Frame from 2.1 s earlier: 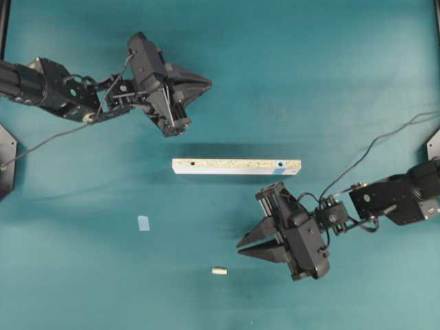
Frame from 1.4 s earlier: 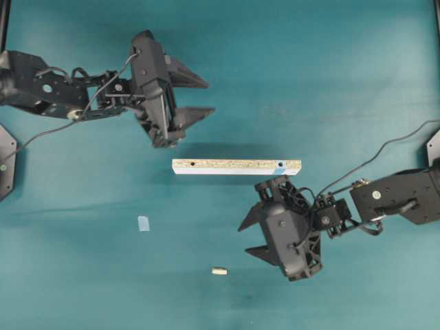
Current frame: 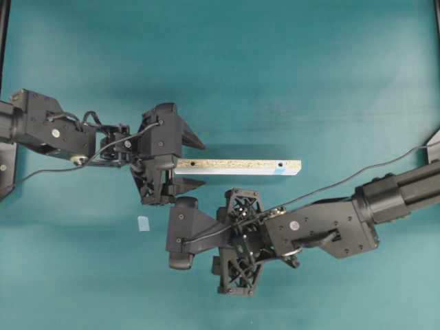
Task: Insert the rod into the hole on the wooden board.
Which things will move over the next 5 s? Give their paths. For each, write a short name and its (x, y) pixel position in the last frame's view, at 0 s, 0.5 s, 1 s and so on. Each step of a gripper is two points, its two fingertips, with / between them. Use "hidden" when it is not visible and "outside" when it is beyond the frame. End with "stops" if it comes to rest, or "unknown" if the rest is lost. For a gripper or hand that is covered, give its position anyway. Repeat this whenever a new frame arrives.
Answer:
robot's left gripper: (204, 143)/(204, 188) (202, 145)/(202, 189) (202, 145)/(202, 188) (202, 148)/(202, 192) (202, 149)/(202, 193) stops
robot's right gripper: (207, 261)/(213, 232) (197, 278)/(204, 249) (202, 288)/(208, 259) (199, 288)/(205, 259) (199, 287)/(205, 258) (200, 285)/(205, 257) (202, 280)/(206, 259) (202, 271)/(207, 252) (203, 273)/(208, 254) (203, 269)/(205, 259) (202, 267)/(204, 262)

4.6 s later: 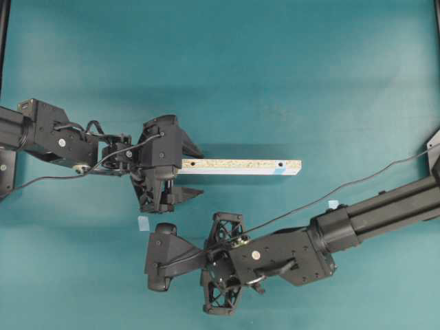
small wooden rod: hidden hidden hidden hidden hidden hidden (211, 190) (219, 169) (227, 160) (240, 157) (253, 154)
robot's left gripper: (202, 152)/(201, 196) (202, 153)/(201, 196) (202, 153)/(201, 197) (202, 154)/(201, 197) (202, 154)/(201, 197) (201, 154)/(200, 197) (201, 143)/(203, 185) (201, 142)/(203, 183) (201, 145)/(203, 180) (202, 148)/(203, 178) (202, 154)/(203, 174)
robot's right gripper: (202, 268)/(205, 259) (203, 267)/(204, 262) (200, 267)/(201, 261) (186, 268)/(187, 262) (193, 242)/(194, 236) (194, 220)/(194, 214) (208, 192)/(208, 186) (218, 173)/(217, 167) (229, 159)/(228, 154) (251, 151)/(251, 146) (260, 152)/(259, 146)

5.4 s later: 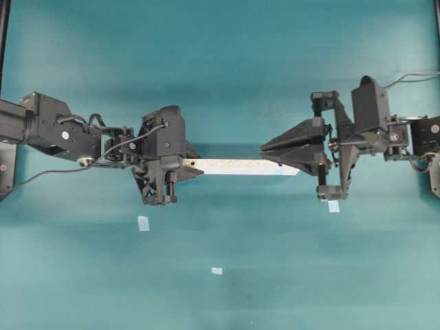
small wooden rod: (264, 151) (268, 154) (272, 156) (276, 157) (277, 159) (276, 158) (275, 156) (274, 158) (273, 160) stops
robot's right gripper: (265, 153)/(265, 147) (278, 151)/(278, 146) (276, 154)/(276, 149) (278, 158)/(278, 153) (279, 160)/(279, 155) (277, 157)/(277, 153) (275, 157)/(275, 152) (275, 158)/(275, 154) (275, 161)/(275, 156) (275, 162)/(275, 157) (275, 165)/(275, 160)

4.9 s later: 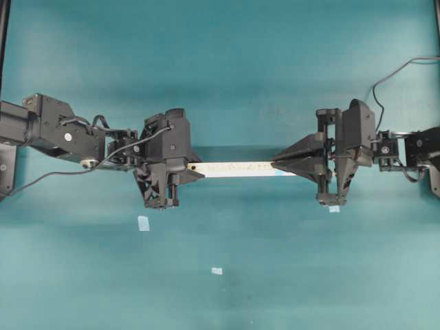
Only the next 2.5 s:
small wooden rod: (274, 162) (280, 162) (284, 163) (281, 164) stops
robot's right gripper: (275, 164)/(275, 159) (282, 166)/(282, 161) (287, 167)/(287, 162) (285, 168)/(285, 163) stops

